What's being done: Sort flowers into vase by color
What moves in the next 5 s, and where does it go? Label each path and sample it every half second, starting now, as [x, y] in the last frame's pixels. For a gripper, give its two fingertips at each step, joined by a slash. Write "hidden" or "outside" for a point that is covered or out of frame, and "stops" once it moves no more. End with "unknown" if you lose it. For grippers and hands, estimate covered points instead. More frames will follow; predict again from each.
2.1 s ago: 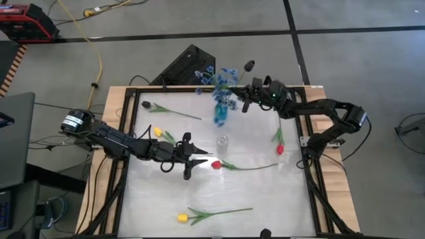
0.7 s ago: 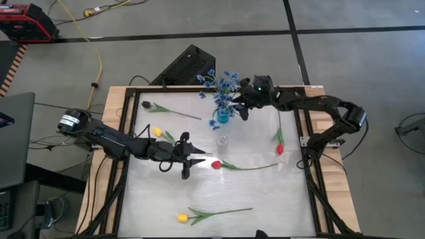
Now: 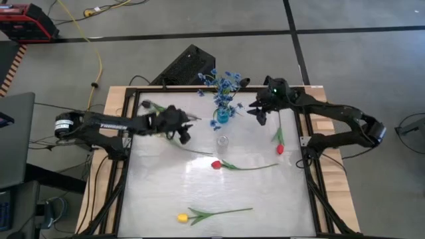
black tulip: [168, 110] [168, 110] [167, 111] [166, 114] [165, 130] [176, 156] [190, 168] [191, 173] [190, 173] [191, 176] [198, 191]
robot's left gripper: [191, 121]/[193, 125] [181, 110]/[181, 114] [174, 112]/[173, 116] [172, 116]/[172, 116] [180, 129]/[180, 129] [177, 156]/[177, 156] [200, 164]/[200, 164] [200, 167]/[200, 167] [200, 168]/[200, 168] [200, 168]/[200, 168] [201, 159]/[201, 163]
robot's right gripper: [247, 112]/[248, 107] [242, 130]/[242, 123] [242, 139]/[241, 132] [244, 144]/[243, 138] [240, 161]/[237, 153] [240, 174]/[236, 165] [217, 165]/[216, 159] [210, 167]/[207, 163] [211, 161]/[209, 157] [211, 159]/[211, 159] [218, 170]/[218, 170]

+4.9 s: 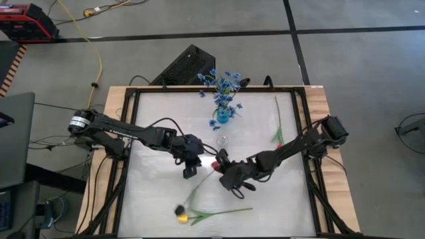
black tulip: [198, 188] [199, 180] [197, 155] [193, 151] [190, 148] [188, 132] [192, 108] [199, 98] [206, 95] stops
robot's left gripper: [201, 163]/[201, 166] [206, 149]/[205, 154] [208, 147]/[207, 153] [208, 146]/[208, 153] [207, 148]/[207, 148] [202, 130]/[202, 130] [202, 108]/[202, 108] [207, 100]/[207, 100] [216, 98]/[216, 98] stops
robot's right gripper: [215, 167]/[215, 167] [224, 171]/[224, 171] [215, 153]/[215, 153] [212, 148]/[212, 148] [213, 151]/[212, 148] [224, 149]/[223, 137] [235, 144]/[235, 134] stops

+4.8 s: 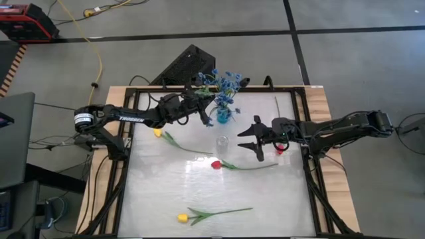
black tulip: [207, 94] [211, 96] [214, 97] [217, 98] [217, 99] stops
robot's left gripper: [215, 96]/[215, 96] [217, 99]/[217, 99] [217, 100]/[217, 100] [224, 103]/[224, 103] [222, 101]/[223, 103] [206, 106]/[208, 111] [192, 131]/[193, 136] [194, 152]/[193, 158] stops
robot's right gripper: [238, 145]/[238, 135] [238, 145]/[238, 136] [238, 145]/[238, 135] [237, 144]/[237, 135] [237, 145]/[237, 135] [237, 145]/[237, 136] [242, 154]/[241, 145] [242, 176]/[240, 167] [241, 174]/[242, 166] [242, 173]/[243, 166] [231, 169]/[231, 168]

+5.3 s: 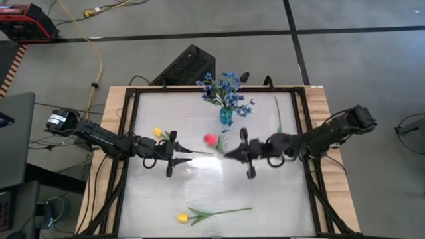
red tulip: [223, 151] [225, 120] [224, 120] [218, 130] [215, 144] stops
red tulip: [279, 130] [279, 130] [279, 130] [279, 130] [279, 130] [279, 130] [279, 130] [279, 130] [279, 130] [277, 129] [267, 140]
robot's right gripper: [224, 157]/[224, 157] [224, 130]/[224, 130] [224, 129]/[224, 129] [219, 134]/[219, 131] [222, 139]/[222, 129] [244, 148]/[243, 138] [257, 144]/[254, 135] [275, 136]/[268, 131] [285, 129]/[277, 125] [279, 131]/[276, 130] [269, 141]/[269, 141]

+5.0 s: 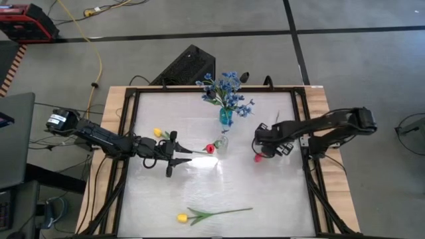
red tulip: [216, 146] [216, 146] [216, 146] [215, 144] [213, 139] [209, 138] [218, 146] stops
red tulip: [268, 139] [249, 146] [236, 137] [236, 124] [237, 118] [239, 118] [238, 122] [231, 127] [227, 134] [230, 136] [232, 139]
robot's right gripper: [271, 140]/[270, 140] [239, 151]/[239, 151] [232, 144]/[232, 144] [233, 130]/[233, 130] [233, 124]/[233, 124] [234, 124]/[234, 124] [234, 129]/[234, 129] [229, 133]/[229, 133] [226, 138]/[226, 137] [233, 138]/[232, 131] [247, 152]/[246, 142]

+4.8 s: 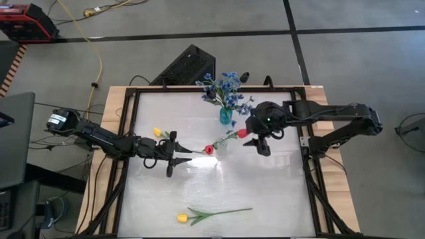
yellow tulip: [210, 214] [210, 214] [210, 214] [210, 214] [210, 214] [210, 215] [213, 206] [224, 187] [242, 169] [254, 126] [244, 105]
robot's right gripper: [243, 145]/[242, 135] [255, 166]/[254, 157] [247, 196]/[244, 186] [224, 218]/[221, 208] [217, 219]/[215, 210] [216, 220]/[215, 211] [219, 212]/[219, 212] [225, 187]/[225, 187] [239, 176]/[239, 176] [255, 125]/[255, 125] [245, 106]/[245, 106]

